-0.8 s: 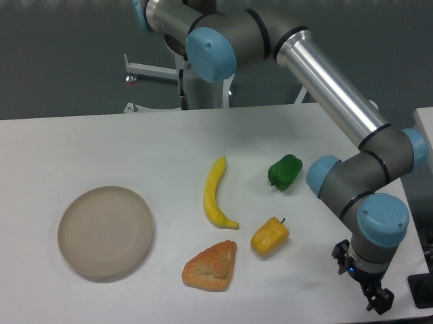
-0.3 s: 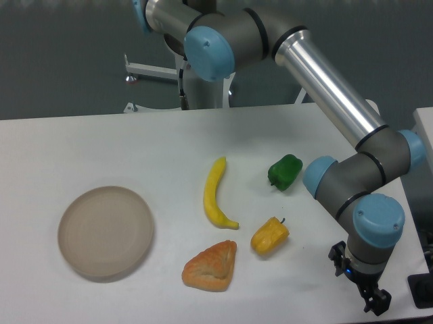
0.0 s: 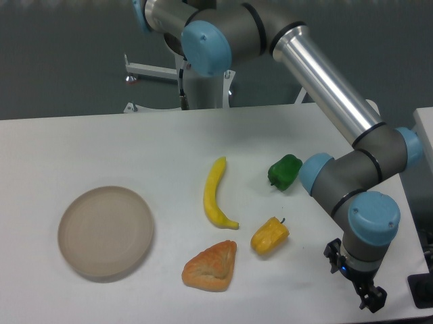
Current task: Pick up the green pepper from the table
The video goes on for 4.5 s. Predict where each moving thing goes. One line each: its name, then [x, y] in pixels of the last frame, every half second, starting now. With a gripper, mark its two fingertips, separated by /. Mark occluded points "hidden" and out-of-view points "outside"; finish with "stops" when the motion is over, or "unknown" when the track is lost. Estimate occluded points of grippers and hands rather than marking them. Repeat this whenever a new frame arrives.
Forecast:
green bell pepper: [285, 172] [285, 172] [285, 172] [285, 172] [285, 172] [285, 172] [285, 172] [290, 175] [302, 181] [326, 195]
gripper: [363, 305]/[336, 272] [353, 275]/[325, 243] [340, 207]/[310, 181] [333, 167]/[304, 146] [312, 172]/[283, 154] [309, 175]/[280, 157] [303, 175]/[275, 156] [298, 178]/[284, 168] [308, 180]/[297, 174] [339, 199]/[327, 191]

